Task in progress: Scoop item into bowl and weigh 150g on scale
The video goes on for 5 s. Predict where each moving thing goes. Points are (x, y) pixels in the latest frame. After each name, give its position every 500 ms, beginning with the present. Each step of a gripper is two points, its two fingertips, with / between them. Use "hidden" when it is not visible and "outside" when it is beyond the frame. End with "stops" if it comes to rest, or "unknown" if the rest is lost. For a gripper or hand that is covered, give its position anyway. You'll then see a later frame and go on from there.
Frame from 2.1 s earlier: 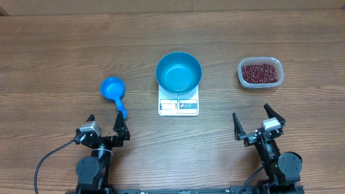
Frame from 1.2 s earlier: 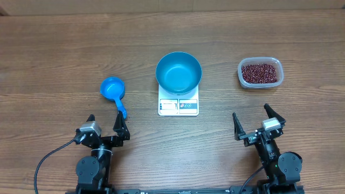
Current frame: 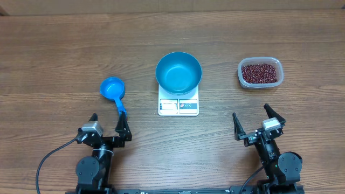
robot's left gripper: (97, 115)/(123, 112) (84, 114)/(115, 112) (75, 100)/(109, 93) (85, 96)/(117, 90) (85, 94)/(117, 88) (84, 94)/(114, 81) (99, 110)/(125, 99) (109, 112)/(131, 101) (114, 109)/(133, 99) (117, 107)/(133, 99) (115, 106)/(128, 100)

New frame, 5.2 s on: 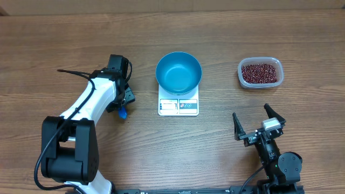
blue measuring scoop: (114, 93) (115, 93) (115, 93) (115, 93) (116, 84) (145, 71) (176, 81) (181, 84) (182, 84) (193, 87) (190, 85)
robot's left gripper: (114, 106)/(126, 100) (115, 105)/(125, 100) (117, 105)/(123, 102) (118, 104)/(122, 103) (121, 99)/(124, 98) (145, 77)/(149, 76) (174, 94)/(178, 93) (177, 96)/(180, 94) (180, 97)/(183, 95) (196, 95)/(198, 93) (194, 94)/(196, 91)
robot's right gripper: (235, 114)/(263, 105) (235, 114)/(263, 105) (235, 114)/(263, 105) (235, 114)/(263, 105) (235, 114)/(263, 105) (234, 114)/(263, 105) (210, 181)/(211, 147) (212, 155)/(216, 132) (224, 130)/(225, 122) (219, 104)/(228, 104) (199, 100)/(210, 100)

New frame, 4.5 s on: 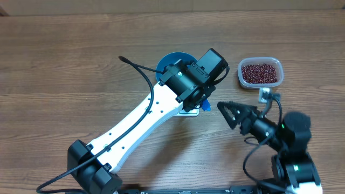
blue measuring scoop: (193, 87) (190, 85) (188, 84) (187, 84) (186, 80) (208, 64) (236, 72) (251, 77) (272, 71) (277, 66) (275, 66)
robot's left gripper: (196, 95)/(198, 93) (194, 94)/(196, 91) (191, 93)/(194, 90) (191, 93)/(193, 90) (167, 92)/(188, 69) (141, 91)/(174, 78) (159, 88)/(163, 87) (183, 93)/(183, 93) (190, 92)/(190, 92) (184, 99)/(184, 99) (182, 102)/(182, 102)
robot's right gripper: (219, 104)/(228, 104) (199, 100)/(210, 100) (196, 94)/(203, 94) (196, 95)/(196, 95) (197, 94)/(197, 94) (222, 78)/(222, 78) (254, 90)/(254, 90) (263, 98)/(263, 98) (286, 80)/(286, 80) (285, 77)/(285, 77) (284, 77)/(284, 77)

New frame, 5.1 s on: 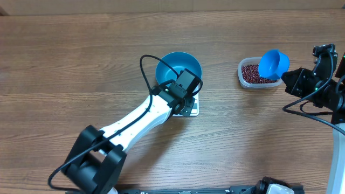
robot's left gripper: (181, 104)/(181, 104) (181, 104)/(181, 104) (181, 104)/(182, 104) (182, 103)/(183, 103) (183, 103)/(183, 103) (183, 103)/(183, 103) (182, 104)/(182, 104) (182, 103)/(182, 103) (184, 97)/(184, 97) (165, 85)/(165, 85) (158, 112)/(158, 112)

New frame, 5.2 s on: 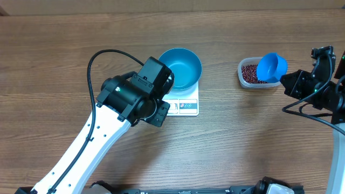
blue measuring scoop: (273, 69) (273, 70) (273, 70) (280, 62) hidden hidden hidden (265, 72) (264, 73) (260, 73) (258, 72)
robot's left gripper: (156, 113)/(156, 113) (155, 106)/(155, 106) (140, 99)/(169, 111) stops
robot's right gripper: (283, 79)/(283, 79) (283, 80)/(283, 80) (283, 80)/(283, 80) (283, 67)/(283, 67) (278, 67)/(278, 67) (273, 65)/(273, 65) (269, 69)/(269, 69) (266, 72)/(266, 72) (259, 76)/(259, 76) (249, 77)/(249, 77) (246, 76)/(246, 76)

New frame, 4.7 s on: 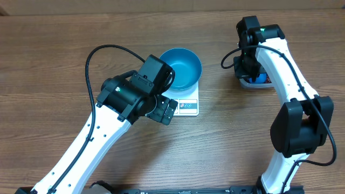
blue measuring scoop: (258, 73) (258, 72) (259, 72) (258, 72) (259, 72) (259, 73) (260, 73) (261, 72) (264, 71) (268, 67) (267, 62)
robot's right gripper: (247, 77)/(247, 77) (248, 76)/(248, 76) (252, 74)/(252, 74) (258, 74)/(258, 74) (263, 73)/(263, 73) (262, 75)/(262, 75) (269, 77)/(269, 77) (269, 77)/(269, 77) (279, 75)/(279, 75) (283, 74)/(283, 74) (284, 71)/(284, 71)

